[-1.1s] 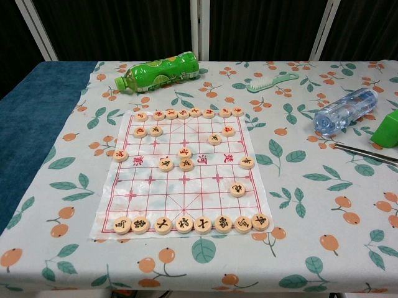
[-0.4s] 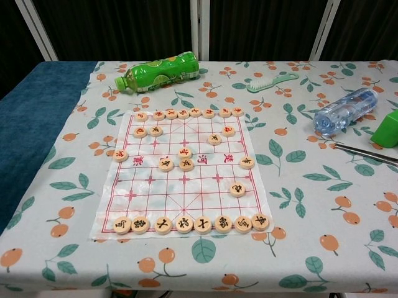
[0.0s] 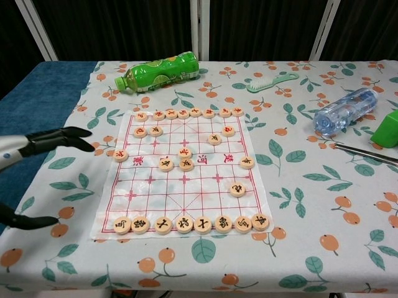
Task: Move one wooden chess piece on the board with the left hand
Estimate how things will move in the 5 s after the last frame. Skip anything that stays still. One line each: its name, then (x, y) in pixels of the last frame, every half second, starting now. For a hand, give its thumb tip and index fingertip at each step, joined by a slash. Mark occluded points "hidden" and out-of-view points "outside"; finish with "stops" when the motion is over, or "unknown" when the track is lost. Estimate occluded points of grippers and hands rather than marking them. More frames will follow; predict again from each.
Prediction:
round wooden chess piece: (122, 225) (122, 225) (122, 225) (122, 225) (122, 225) (123, 224) (122, 224) (115, 216) (109, 200) (119, 186) (137, 173)
left robot hand: (58, 220)/(95, 150) (96, 228)/(129, 169) (112, 236)/(139, 190) (116, 236)/(134, 204) (117, 236)/(130, 211) (119, 233)/(129, 215) (118, 234)/(128, 216) (112, 226)/(121, 207) (105, 209)/(114, 191) (116, 195)/(123, 177) (134, 181)/(141, 166)

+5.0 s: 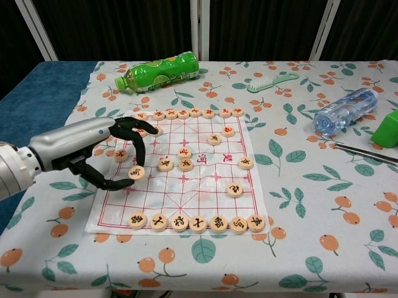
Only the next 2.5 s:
round wooden chess piece: (137, 173) (136, 190) (143, 192) (148, 192) stops
left robot hand: (134, 181)/(141, 166) (134, 198)/(141, 182) (141, 200)/(147, 184) (146, 201)/(152, 184) (143, 197)/(155, 180) (63, 153)/(87, 110)

